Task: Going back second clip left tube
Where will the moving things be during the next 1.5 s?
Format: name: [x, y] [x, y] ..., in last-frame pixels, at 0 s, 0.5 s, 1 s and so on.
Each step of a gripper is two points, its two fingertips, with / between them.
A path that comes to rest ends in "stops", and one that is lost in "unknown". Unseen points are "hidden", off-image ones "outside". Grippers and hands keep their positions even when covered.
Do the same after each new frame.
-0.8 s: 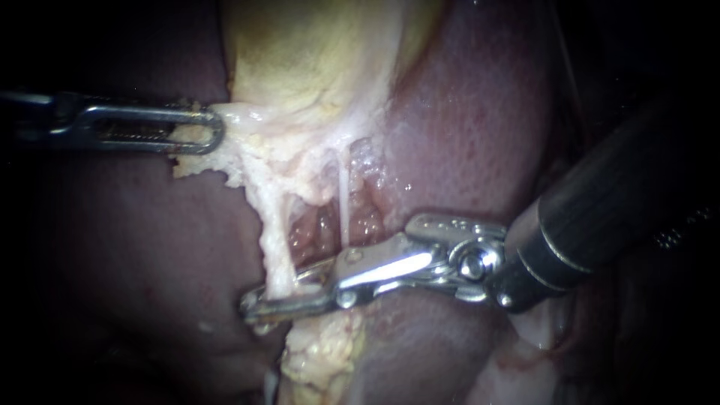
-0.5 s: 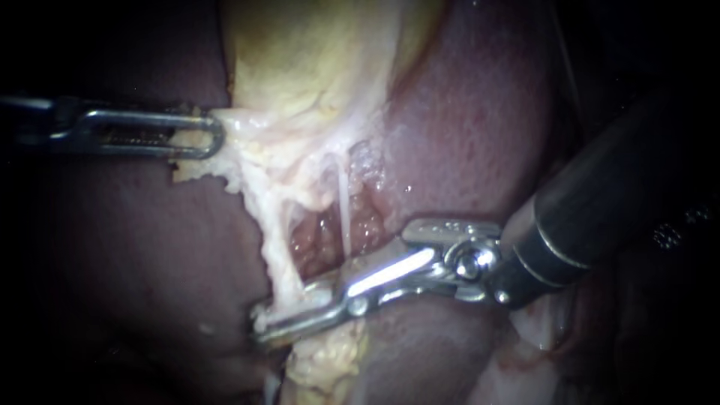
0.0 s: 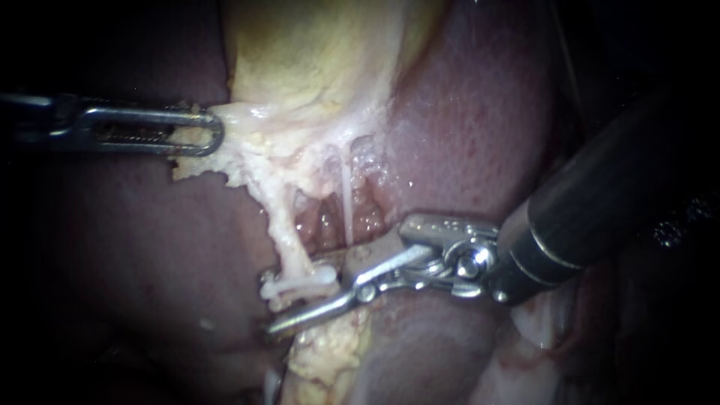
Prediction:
white plastic surgical clip: [298, 282] [294, 274] [290, 267] [290, 267]
right gripper: [263, 277]/[269, 330] [299, 250]/[301, 310] [348, 224]/[348, 290] [432, 207]/[435, 278]

